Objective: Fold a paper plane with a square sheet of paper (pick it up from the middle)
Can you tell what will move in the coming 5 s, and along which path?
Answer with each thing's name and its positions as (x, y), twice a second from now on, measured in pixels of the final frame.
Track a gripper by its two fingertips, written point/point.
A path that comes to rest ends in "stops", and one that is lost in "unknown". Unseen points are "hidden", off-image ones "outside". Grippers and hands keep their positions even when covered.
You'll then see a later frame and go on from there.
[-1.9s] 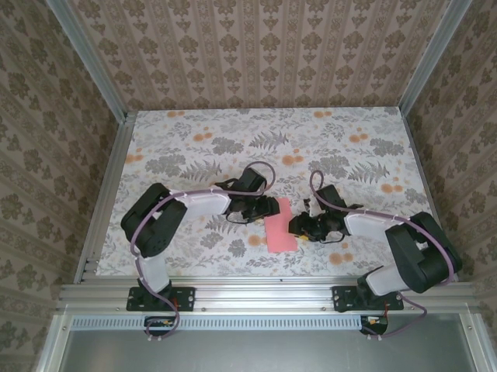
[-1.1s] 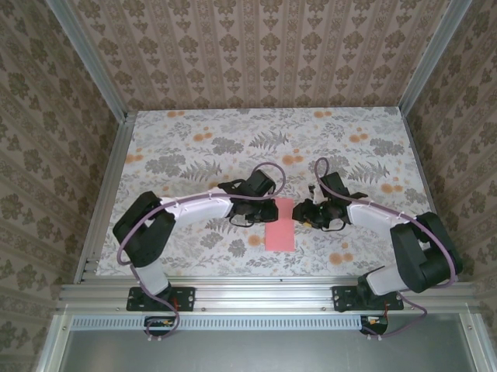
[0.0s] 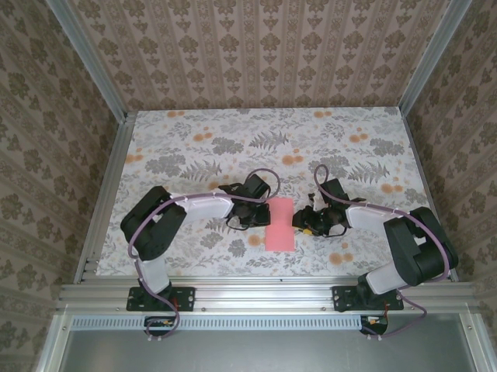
robot's left gripper: (264, 223)/(266, 222) (265, 223)/(267, 223) (264, 223)/(267, 223) (268, 215)/(270, 215) (265, 224)/(267, 224) (265, 224)/(267, 224) (265, 224)/(267, 224) (265, 224)/(268, 224) (269, 230)/(281, 236) (273, 238)/(287, 251) (277, 237)/(289, 249)
robot's right gripper: (291, 226)/(299, 230) (289, 226)/(297, 230) (289, 226)/(297, 230) (290, 227)/(298, 231) (289, 227)/(297, 231) (286, 227)/(294, 231) (284, 226)/(291, 230) (285, 223)/(287, 223) stops

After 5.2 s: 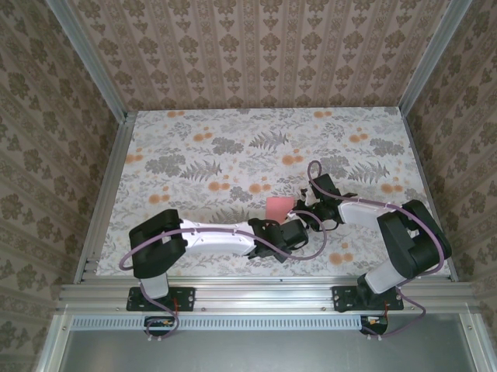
robot's left gripper: (278, 238)/(285, 245) (279, 240)/(279, 240) (278, 240)/(278, 240) (277, 237)/(278, 237) (274, 231)/(274, 231) (272, 228)/(272, 228) (273, 226)/(273, 226) (274, 227)/(275, 227) (275, 228)/(276, 228) (275, 227)/(275, 228) (272, 225)/(273, 225)
robot's right gripper: (286, 223)/(287, 223) (286, 224)/(290, 226) (286, 208)/(289, 209) (283, 214)/(285, 215) (284, 217)/(285, 217) (283, 217)/(285, 217) (283, 217)/(285, 217) (282, 215)/(285, 215) (291, 207)/(294, 208) (293, 219)/(294, 219) (292, 217)/(293, 217)

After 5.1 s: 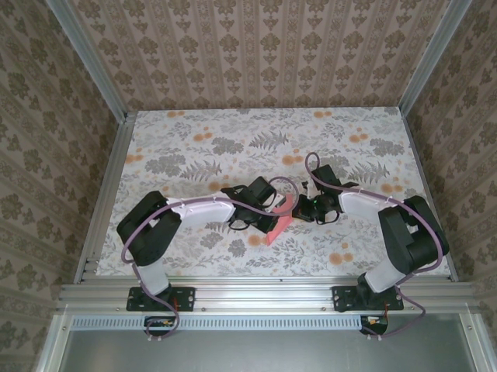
robot's right gripper: (292, 216)/(292, 217) (290, 217)/(290, 218) (288, 220)/(288, 220) (288, 219)/(288, 219) (288, 218)/(291, 218) (288, 215)/(292, 216) (285, 201)/(288, 202) (283, 203)/(284, 203) stops

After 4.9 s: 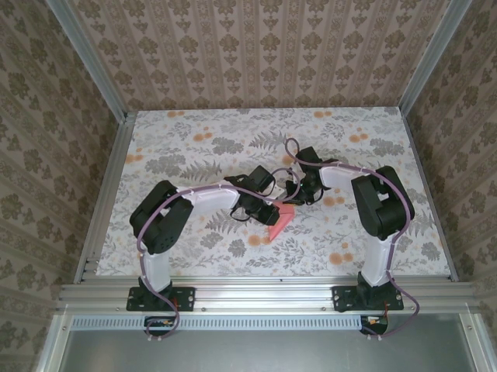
robot's right gripper: (283, 203)/(284, 204) (283, 203)/(284, 203) (288, 190)/(291, 192) (292, 206)/(295, 207) (292, 205)/(294, 206) (288, 213)/(290, 214) (285, 215)/(285, 216) (286, 214)/(287, 215) (288, 214)/(289, 214) (292, 213)/(293, 213) (292, 209)/(292, 210)

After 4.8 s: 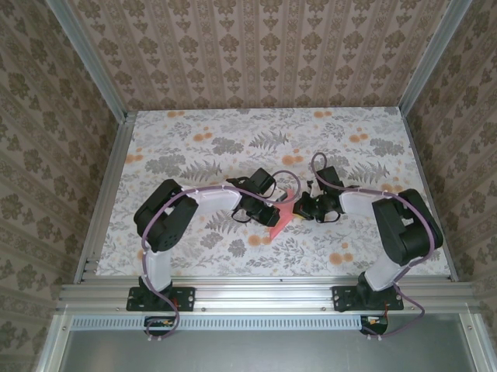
robot's right gripper: (293, 213)/(293, 213) (284, 216)/(285, 216) (284, 217)/(284, 217) (281, 223)/(282, 223) (282, 223)/(282, 223) (278, 226)/(278, 227) (277, 231)/(278, 231) (275, 230)/(275, 231) (272, 234)/(272, 235) (271, 236)/(271, 236) (276, 233)/(277, 234)

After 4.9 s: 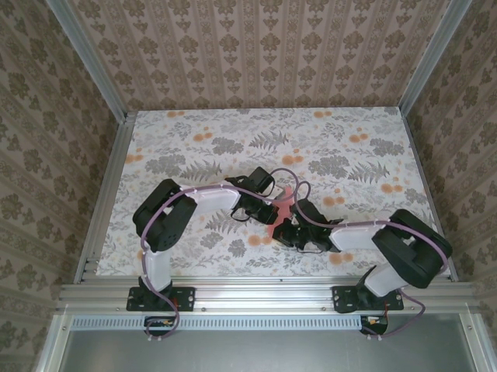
robot's left gripper: (272, 220)/(273, 220) (263, 210)/(271, 213) (262, 202)/(266, 203) (269, 219)/(270, 219) (267, 219)/(268, 219) (268, 219)/(268, 219) (267, 219)/(268, 219) (264, 209)/(266, 210) (266, 217)/(266, 217) stops
robot's right gripper: (272, 237)/(273, 237) (285, 207)/(286, 208) (276, 211)/(277, 211) (276, 212)/(277, 213) (276, 207)/(278, 208) (282, 215)/(283, 216) (284, 214)/(284, 214) (284, 214)/(284, 214) (284, 214)/(284, 214) (287, 209)/(293, 212) (286, 210)/(292, 214)

